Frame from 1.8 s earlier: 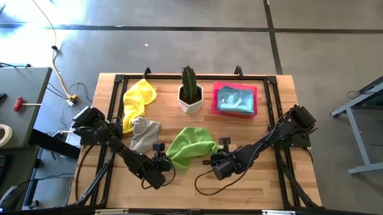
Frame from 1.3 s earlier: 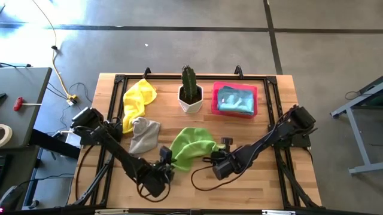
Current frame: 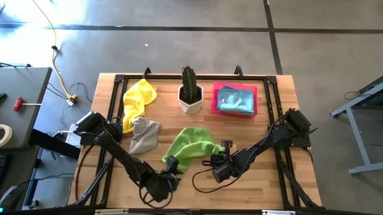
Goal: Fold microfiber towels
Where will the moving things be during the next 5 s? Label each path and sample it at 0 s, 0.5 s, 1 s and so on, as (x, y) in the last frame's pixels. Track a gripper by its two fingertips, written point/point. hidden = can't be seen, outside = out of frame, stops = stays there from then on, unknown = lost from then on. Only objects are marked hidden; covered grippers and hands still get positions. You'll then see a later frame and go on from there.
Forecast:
green microfiber towel: (192, 147) (192, 147) (192, 151) (192, 156) (191, 150) (192, 126) (197, 124) (193, 147) (191, 157) (190, 162) (189, 164)
robot's left gripper: (183, 174)/(181, 179) (182, 162)/(181, 167) (180, 171)/(180, 171) (173, 161)/(173, 161) (171, 147)/(171, 147) (172, 115)/(172, 115) (176, 118)/(176, 118) (176, 170)/(176, 170) (173, 190)/(173, 190) (171, 187)/(170, 193) (170, 192)/(167, 199)
robot's right gripper: (218, 157)/(218, 157) (217, 157)/(217, 157) (217, 159)/(217, 159) (225, 154)/(225, 154) (222, 143)/(222, 143) (221, 119)/(221, 119) (230, 118)/(230, 118) (226, 162)/(226, 162) (227, 170)/(227, 170) stops

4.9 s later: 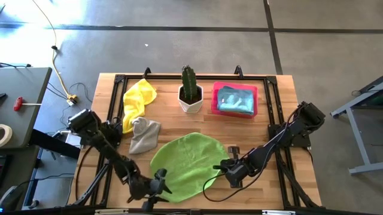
green microfiber towel: (189, 166) (191, 158) (193, 151) (193, 147) (193, 147) (192, 146) (192, 146) (191, 146) (191, 146) (190, 144) (189, 143)
robot's left gripper: (171, 194)/(169, 202) (165, 169)/(165, 176) (171, 143)/(171, 149) (179, 157)/(179, 164) (170, 172)/(170, 179) (170, 166)/(170, 172) (154, 155)/(154, 160) (163, 170)/(163, 176) (167, 168)/(167, 174) (162, 158)/(162, 163) (148, 152)/(149, 157)
robot's right gripper: (225, 168)/(225, 168) (222, 169)/(222, 169) (222, 169)/(222, 169) (223, 167)/(223, 167) (222, 165)/(222, 165) (220, 163)/(220, 163) stops

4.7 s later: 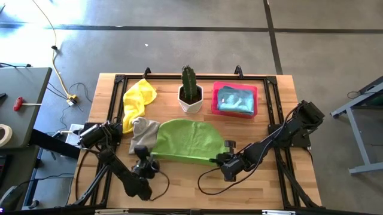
green microfiber towel: (189, 143) (189, 144) (189, 145) (189, 145) (189, 148) (191, 152) (192, 142) (194, 129) (198, 125) (199, 150) (199, 156)
robot's left gripper: (152, 149)/(154, 154) (151, 159)/(152, 165) (157, 167)/(158, 173) (153, 161)/(154, 165) (154, 167)/(154, 167) (156, 163)/(156, 163) (161, 148)/(161, 148) (163, 110)/(163, 110) (161, 123)/(161, 123) (167, 174)/(167, 174) (166, 175)/(166, 175)
robot's right gripper: (220, 161)/(220, 161) (220, 161)/(220, 161) (220, 165)/(220, 165) (220, 165)/(220, 165) (221, 169)/(221, 169) (224, 170)/(224, 170) (235, 149)/(235, 149) (231, 122)/(231, 122) (237, 129)/(237, 129) (229, 176)/(229, 176) (230, 179)/(230, 179)

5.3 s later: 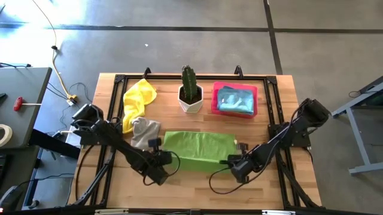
green microfiber towel: (199, 152) (199, 147) (200, 144) (200, 143) (201, 142) (201, 148) (200, 158) (195, 165) (196, 165) (197, 164) (198, 162)
robot's left gripper: (165, 155)/(165, 155) (166, 138)/(166, 138) (169, 130)/(169, 130) (168, 126)/(168, 128) (169, 131)/(169, 136) (168, 143)/(168, 146) (171, 175)/(170, 178) (167, 182)/(167, 185) (168, 180)/(168, 183) (170, 177)/(170, 180) (171, 176)/(170, 180)
robot's right gripper: (234, 164)/(234, 164) (232, 147)/(232, 147) (232, 137)/(232, 137) (232, 139)/(232, 134) (231, 146)/(232, 140) (233, 152)/(235, 147) (233, 158)/(237, 153) (230, 152)/(236, 145) (230, 141)/(235, 135) (226, 145)/(231, 141) (225, 149)/(230, 146)

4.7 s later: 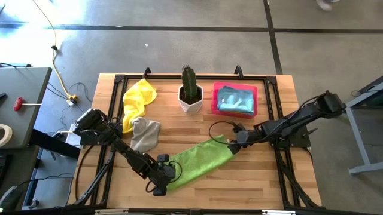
green microfiber towel: (198, 162) (198, 162) (198, 162) (201, 162) (224, 153) (220, 155) (215, 156) (211, 158) stops
robot's right gripper: (228, 147)/(233, 143) (223, 151)/(228, 147) (224, 151)/(226, 149) (230, 151)/(230, 151) (250, 137)/(250, 137) (233, 151)/(233, 151) (216, 157)/(216, 157) (206, 160)/(207, 160) (195, 169)/(198, 163) (199, 181)/(200, 173) (201, 178)/(201, 171)

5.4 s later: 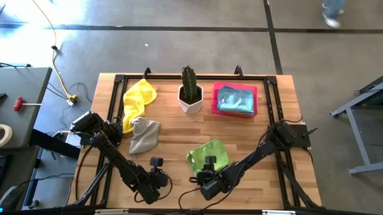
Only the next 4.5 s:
green microfiber towel: (209, 158) (209, 160) (208, 161) (208, 162) (204, 167) (202, 169) stops
robot's left gripper: (165, 176)/(164, 180) (165, 176)/(164, 180) (165, 176)/(164, 180) (165, 176)/(164, 180) (165, 176)/(164, 180) (166, 176)/(166, 179) (168, 178)/(167, 181) (171, 179)/(171, 183) (174, 174)/(174, 177) (175, 171)/(175, 174)
robot's right gripper: (201, 177)/(202, 170) (204, 179)/(204, 178) (205, 181)/(205, 177) (204, 178)/(204, 177) (197, 181)/(197, 180) (195, 189)/(195, 185) (193, 193)/(192, 185) (192, 190)/(191, 183) (192, 187)/(192, 186) (190, 186)/(190, 186)

